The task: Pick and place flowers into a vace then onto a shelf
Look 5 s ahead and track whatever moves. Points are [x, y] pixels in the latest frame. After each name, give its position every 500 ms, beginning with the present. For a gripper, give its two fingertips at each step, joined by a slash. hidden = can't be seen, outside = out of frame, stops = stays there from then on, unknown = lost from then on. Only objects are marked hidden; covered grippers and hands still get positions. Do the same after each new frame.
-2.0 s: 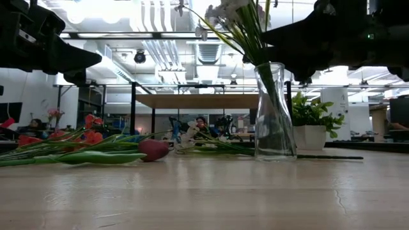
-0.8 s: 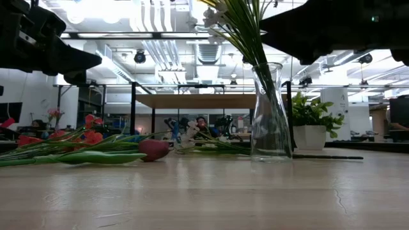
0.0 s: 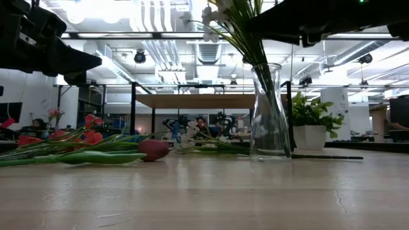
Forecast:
purple flower bunch: [248, 36] [248, 36] [249, 38] [247, 43] [246, 50] stops
robot's right gripper: [245, 27]/[251, 33] [246, 25]/[252, 31] [252, 31]/[253, 32] [255, 42]/[255, 42] [257, 54]/[257, 54] [255, 44]/[259, 48] [269, 14]/[272, 24] [290, 36]/[296, 42] [281, 84]/[286, 87] [282, 103]/[285, 106] [275, 133]/[277, 131]

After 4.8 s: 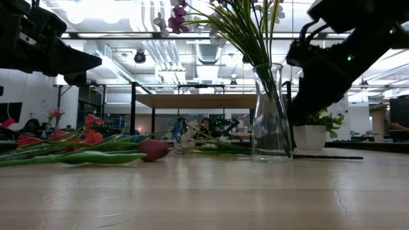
clear glass vase: [271, 113] [271, 113] [268, 113] [264, 113] stops
white flower bunch with grassy leaves: [251, 54] [251, 54] [248, 54] [244, 54] stops
white flower bunch: [249, 146] [249, 146] [249, 146] [249, 146] [248, 145] [249, 141] [249, 108] [250, 75] [252, 50] [259, 15] [272, 6]
robot's right gripper: [280, 123]/[282, 124] [269, 137]/[272, 136] [258, 135]/[261, 135] [260, 159]/[263, 156] [265, 160]/[267, 158] [268, 146]/[268, 146] [270, 108]/[270, 108] [271, 74]/[271, 74] [272, 55]/[272, 55] [279, 23]/[279, 23] [287, 7]/[287, 7]

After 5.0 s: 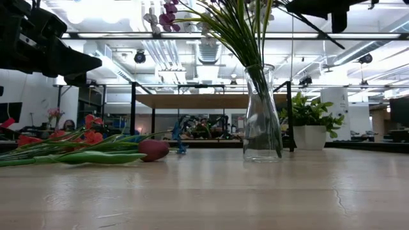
purple flower bunch: [237, 48] [237, 48] [237, 48] [236, 48] [235, 49] [233, 51] stops
white flower bunch: [272, 6] [298, 5] [283, 4] [263, 7] [252, 14] [246, 25] [244, 35] [244, 42] [245, 46] [245, 49] [248, 51]
robot's right gripper: [287, 7]/[287, 7] outside outside outside outside [228, 16]/[228, 16] [232, 32]/[232, 32] [240, 48]/[240, 48] [245, 56]/[245, 56] [248, 58]/[248, 59] [247, 57]/[248, 62]

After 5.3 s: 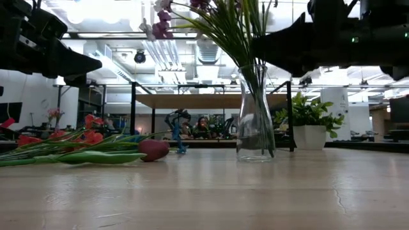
robot's left gripper: [99, 66]/[99, 66] [99, 66]/[99, 66] [99, 66]/[99, 66] [99, 66]/[99, 66] [99, 66]/[99, 66] [101, 55]/[101, 55] [108, 40]/[106, 34] outside outside outside [126, 32]/[134, 18]
robot's right gripper: [250, 45]/[251, 53] [264, 30]/[263, 42] [300, 13]/[290, 30] [332, 18]/[319, 30] [344, 19]/[344, 19] [334, 35]/[334, 35] [328, 27]/[328, 27] [328, 25]/[328, 25] [331, 11]/[331, 11] stops

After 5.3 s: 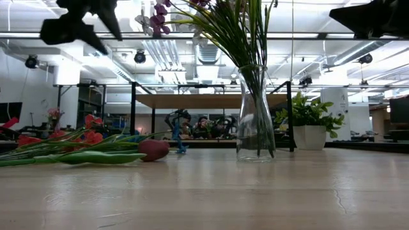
robot's left gripper: [112, 50]/[123, 38] [63, 88]/[80, 85] [24, 101]/[45, 106] [20, 121]/[43, 127] [51, 122]/[66, 116] [41, 151]/[53, 150] [31, 155]/[38, 155] [33, 170]/[40, 171] [27, 174]/[30, 175] [26, 158]/[26, 158] [49, 130]/[49, 130]

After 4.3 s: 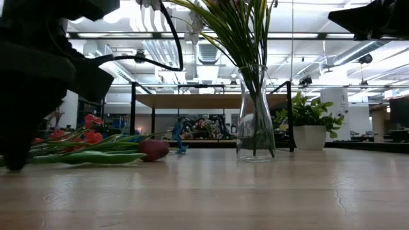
red tulip: [93, 156] [93, 156] [92, 156] [91, 155] [92, 156] [93, 147] [86, 107] hidden hidden hidden hidden
robot's left gripper: [19, 170]/[19, 171] [35, 136]/[35, 135] [48, 148]/[50, 146] [45, 176]/[49, 177] [41, 181]/[43, 182] [32, 151]/[32, 151] [10, 79]/[10, 79] outside outside outside outside

